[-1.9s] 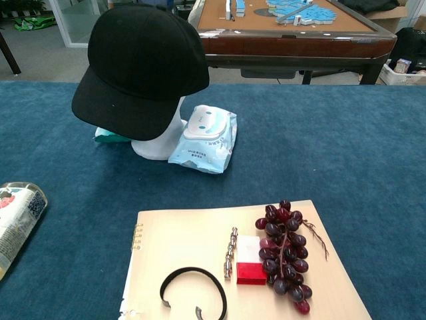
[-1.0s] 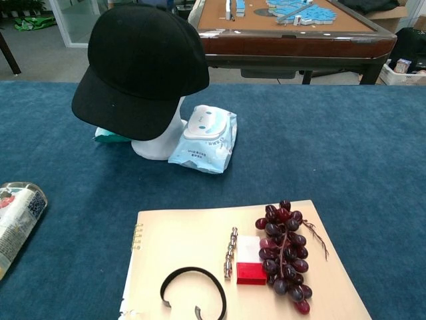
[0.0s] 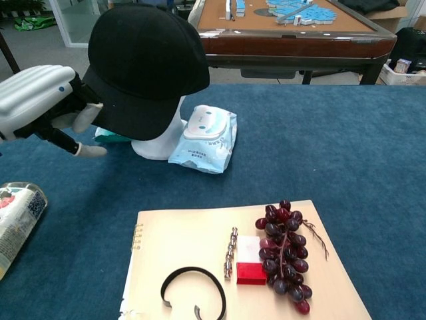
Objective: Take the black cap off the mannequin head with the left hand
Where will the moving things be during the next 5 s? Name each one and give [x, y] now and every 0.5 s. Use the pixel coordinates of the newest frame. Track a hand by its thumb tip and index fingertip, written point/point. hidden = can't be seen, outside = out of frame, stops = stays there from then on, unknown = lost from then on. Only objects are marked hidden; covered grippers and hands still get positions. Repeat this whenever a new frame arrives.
black baseball cap: [142, 71] [142, 71] [143, 69] [143, 66] [143, 61] [144, 52] [142, 46] [137, 33] [138, 25] [140, 22] [144, 22]
left robot hand: [105, 151]/[77, 129] [113, 143]/[83, 123] [118, 129]/[84, 112] [118, 117]/[107, 79] [115, 102]/[126, 63] [109, 82]/[127, 66] [109, 65]/[127, 59] [109, 32]/[125, 22] [118, 9]/[131, 3] [125, 1]/[137, 0] outside

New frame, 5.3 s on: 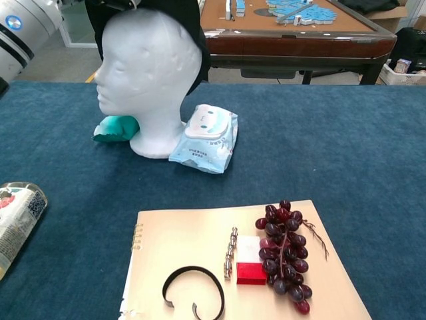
black baseball cap: [148, 23] [147, 18] [124, 16] [83, 23] [43, 50] [26, 95] [24, 130] [20, 152] [16, 152] stops
left robot hand: outside outside outside outside outside outside [0, 114]/[9, 100] [0, 166]/[5, 153] outside outside outside

